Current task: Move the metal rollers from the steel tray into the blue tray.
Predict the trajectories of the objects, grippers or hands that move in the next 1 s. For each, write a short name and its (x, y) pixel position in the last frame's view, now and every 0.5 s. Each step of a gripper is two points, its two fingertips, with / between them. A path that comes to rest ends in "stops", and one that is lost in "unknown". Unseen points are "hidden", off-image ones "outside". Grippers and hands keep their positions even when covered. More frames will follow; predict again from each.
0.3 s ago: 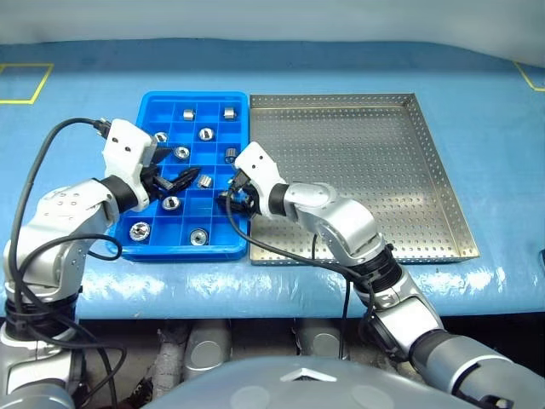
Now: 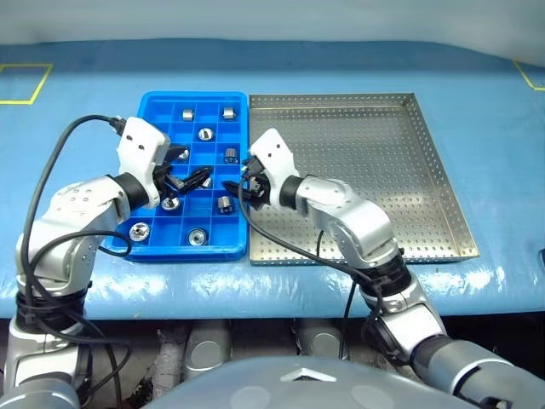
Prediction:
left gripper: (187, 147)/(213, 167) (246, 168)/(268, 193) (238, 158)/(260, 182)
right gripper: (221, 182)/(243, 162) (321, 191)/(353, 171) (321, 185)/(356, 162)

